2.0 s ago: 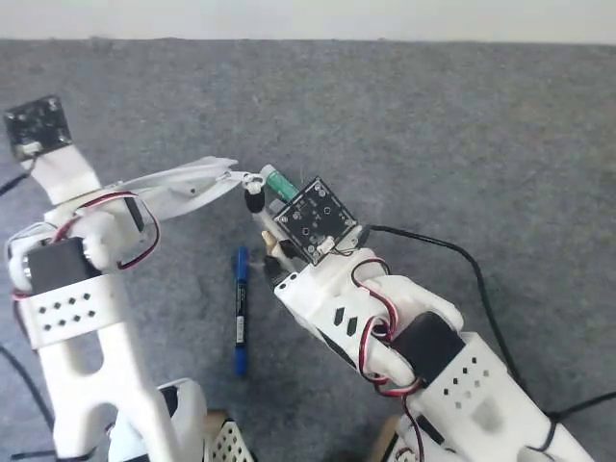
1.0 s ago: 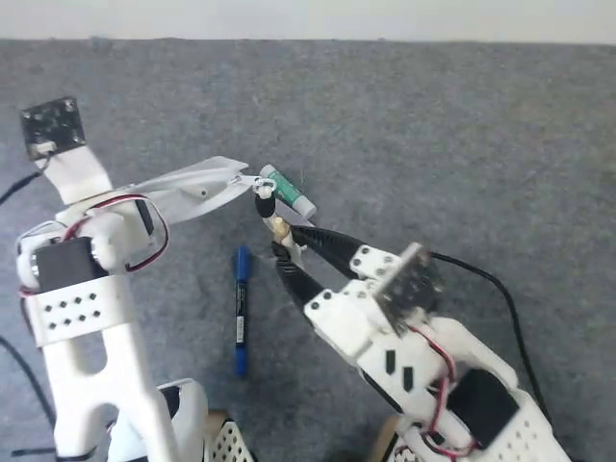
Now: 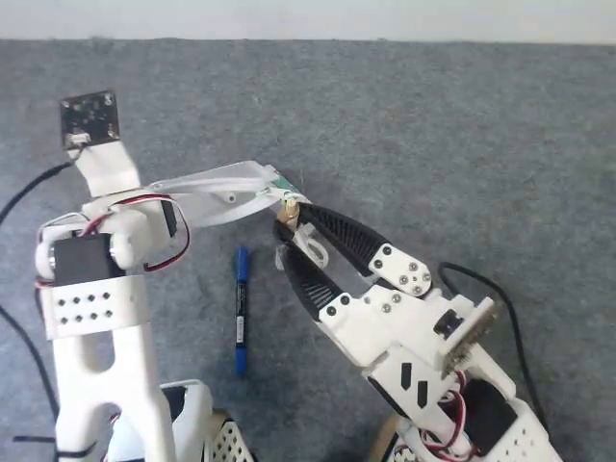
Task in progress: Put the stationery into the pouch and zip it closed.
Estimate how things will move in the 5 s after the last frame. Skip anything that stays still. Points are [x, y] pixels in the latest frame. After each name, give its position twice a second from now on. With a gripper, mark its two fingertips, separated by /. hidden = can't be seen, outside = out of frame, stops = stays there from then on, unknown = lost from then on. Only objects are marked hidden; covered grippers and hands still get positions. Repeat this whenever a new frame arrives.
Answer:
translucent white zipper pouch: [214, 195] [214, 195] [214, 196] [214, 196] [214, 196] [213, 196] [210, 197] [181, 203] [133, 210] [115, 209] [115, 209]
cream and gold pen: [288, 218] [271, 196] [253, 179] [233, 184] [220, 203] [216, 205] [210, 206] [184, 207] [137, 206] [118, 206] [118, 206]
left gripper: [155, 205]/[153, 196] [155, 205]/[153, 196] [155, 205]/[153, 196] [155, 205]/[153, 196] [155, 205]/[153, 196] [155, 205]/[153, 196] [152, 205]/[150, 196] [124, 211]/[121, 202] [82, 223]/[77, 215] [65, 224]/[60, 217] [64, 224]/[60, 217]
right gripper: [276, 220]/[298, 205] [259, 196]/[282, 178] [241, 177]/[265, 158] [221, 179]/[241, 164] [213, 204]/[228, 191] [209, 215]/[228, 195] [209, 227]/[230, 201] [225, 244]/[245, 219] [235, 261]/[255, 239] [232, 255]/[252, 235] [254, 234]/[275, 215]

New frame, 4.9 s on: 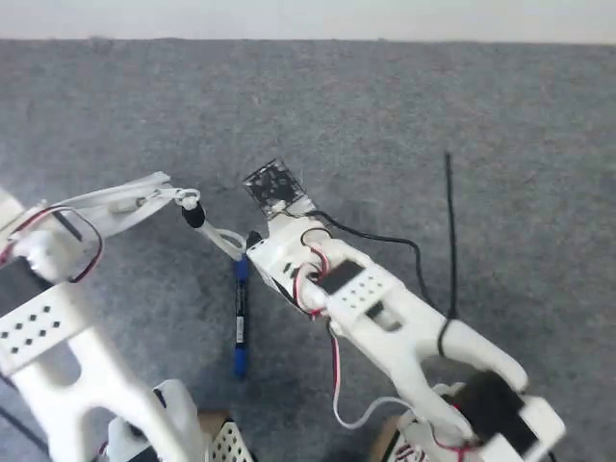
translucent white zipper pouch: [115, 209] [115, 209] [115, 209] [115, 209] [115, 209] [131, 207] [158, 204] [185, 201] [195, 199] stops
cream and gold pen: [118, 206] [118, 206] [118, 206] [118, 206] [118, 206] [136, 204] [164, 201] [193, 198] [204, 197] stops
pale purple rectangular eraser: hidden hidden hidden hidden [306, 248] hidden hidden hidden [320, 194] [310, 205] [294, 224]
left gripper: [64, 224]/[60, 217] [64, 224]/[60, 217] [64, 224]/[60, 217] [64, 224]/[60, 217] [64, 224]/[60, 217] [79, 219]/[75, 212] [103, 211]/[99, 203] [127, 203]/[124, 195] [137, 200]/[134, 192] stops
right gripper: [251, 234]/[272, 216] [266, 234]/[288, 214] [275, 236]/[296, 217] [282, 240]/[299, 223] [289, 243]/[303, 230] [295, 238]/[308, 225] [300, 227]/[313, 215] [305, 216]/[319, 204] [311, 208]/[326, 194] [300, 213]/[315, 198] [278, 226]/[293, 211]

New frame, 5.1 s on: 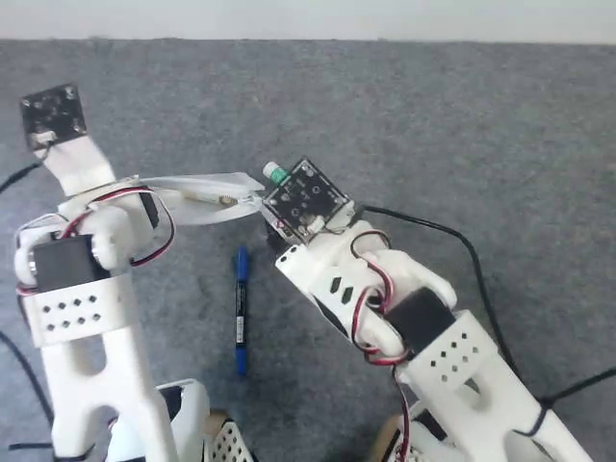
pale purple rectangular eraser: [291, 227] [275, 202] [258, 192] [247, 188] [236, 185] [200, 200] [200, 197] [196, 197] [192, 198] [189, 198] [183, 198]
right gripper: [273, 229]/[289, 214] [264, 209]/[281, 192] [243, 194]/[263, 176] [231, 191]/[251, 171] [218, 187]/[240, 167] [186, 205]/[200, 184] [185, 202]/[201, 181] [193, 212]/[217, 176] [199, 219]/[214, 198] [206, 211]/[213, 204] [215, 196]/[220, 191]

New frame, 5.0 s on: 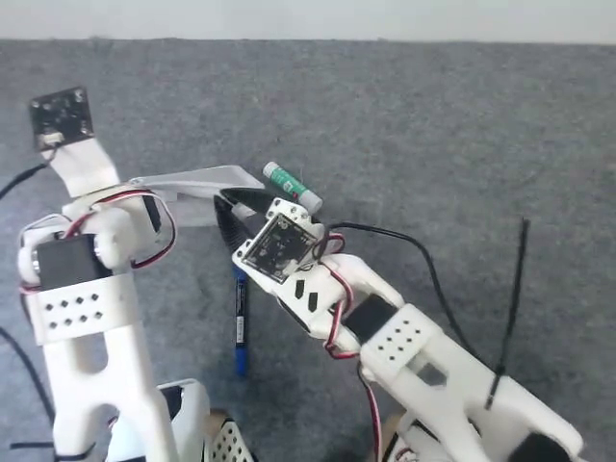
translucent white zipper pouch: [195, 197] [177, 201] [137, 209] [123, 212] stops
cream and gold pen: [203, 198] [184, 200] [145, 206] [132, 208] stops
pale purple rectangular eraser: [183, 198] [160, 202] [124, 212] [112, 216] stops
green and white glue stick: [293, 188] [293, 188] [293, 188] [293, 188] [293, 188] [293, 188] [293, 188] [293, 188] [290, 190] [294, 200] [299, 211]
left gripper: [141, 202]/[138, 193] [121, 205]/[117, 196] [84, 218]/[80, 210] [71, 222]/[66, 215] stops
right gripper: [215, 196]/[220, 191] [237, 198]/[242, 193] [281, 166]/[287, 161] [291, 159]/[301, 151] [288, 167]/[302, 155] [286, 175]/[304, 160] [287, 188]/[306, 169] [285, 197]/[304, 177] [286, 202]/[304, 184] [288, 209]/[305, 192] [290, 217]/[305, 202]

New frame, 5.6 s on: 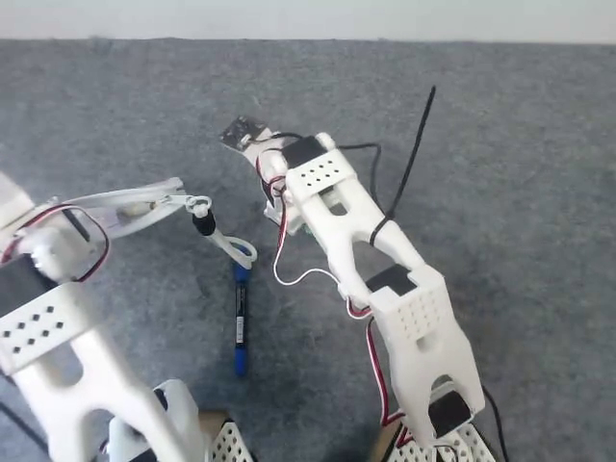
translucent white zipper pouch: [123, 212] [123, 212] [123, 212] [128, 211] [146, 205] [177, 198] [201, 209] [205, 212] stops
cream and gold pen: [132, 208] [132, 208] [132, 208] [136, 208] [153, 203] [186, 196] [212, 208] [217, 211] stops
pale purple rectangular eraser: [112, 216] [112, 216] [112, 216] [113, 215] [126, 208] [154, 201] [178, 206] [184, 208] stops
green and white glue stick: [305, 224] [311, 236] [319, 242] [323, 236] [326, 230] [330, 231] hidden hidden [296, 223] [280, 202] [262, 183]
left gripper: [71, 222]/[66, 215] [71, 222]/[66, 215] [71, 222]/[66, 215] [77, 220]/[72, 212] [94, 214]/[90, 206] [124, 206]/[121, 197] [141, 206]/[138, 198] [145, 208]/[142, 200] stops
right gripper: [293, 226]/[306, 213] [297, 236]/[310, 222] [303, 243]/[317, 227] [306, 236]/[321, 221] [308, 228]/[323, 213] [311, 227]/[327, 212] [315, 235]/[332, 219] [297, 236]/[318, 216] [274, 228]/[300, 205] [257, 197]/[286, 178] [239, 177]/[271, 158]

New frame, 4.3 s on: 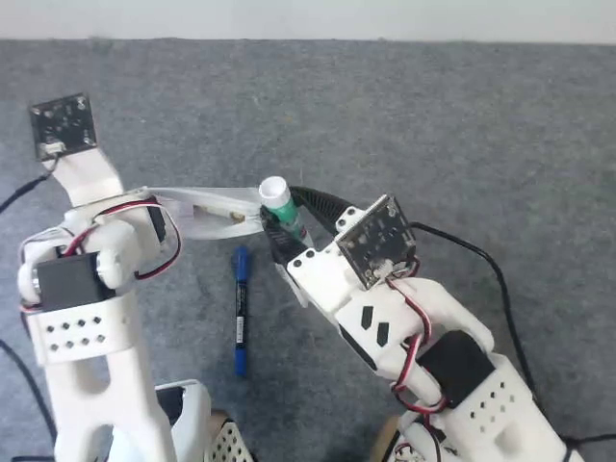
translucent white zipper pouch: [205, 213] [205, 213] [205, 213] [205, 215] [205, 215] [205, 214] [204, 214] [200, 213] [195, 213] [160, 215] [125, 218]
cream and gold pen: [218, 212] [218, 212] [218, 212] [218, 214] [218, 215] [217, 215] [216, 213] [212, 212] [207, 212] [171, 213] [136, 214]
pale purple rectangular eraser: [185, 209] [185, 209] [185, 209] [185, 211] [185, 212] [185, 212] [184, 211] [180, 210] [175, 209] [139, 215] [104, 221]
green and white glue stick: [286, 212] [272, 189] [246, 175] [226, 174] [222, 192] [214, 207] [214, 208] [210, 210] [199, 216] [163, 219] [129, 221]
left gripper: [145, 210]/[142, 201] [145, 210]/[142, 201] [145, 210]/[142, 201] [145, 210]/[142, 201] [145, 210]/[142, 201] [145, 210]/[142, 201] [146, 210]/[143, 201] [143, 210]/[141, 202] [139, 212]/[136, 203] [105, 219]/[102, 211] [73, 227]/[68, 219]
right gripper: [263, 208]/[291, 188] [249, 181]/[280, 163] [224, 171]/[258, 151] [207, 171]/[234, 152] [200, 193]/[230, 171] [193, 211]/[222, 187] [193, 207]/[218, 187] [199, 204]/[223, 183] [206, 208]/[230, 180] [213, 222]/[236, 197] [217, 231]/[240, 208]

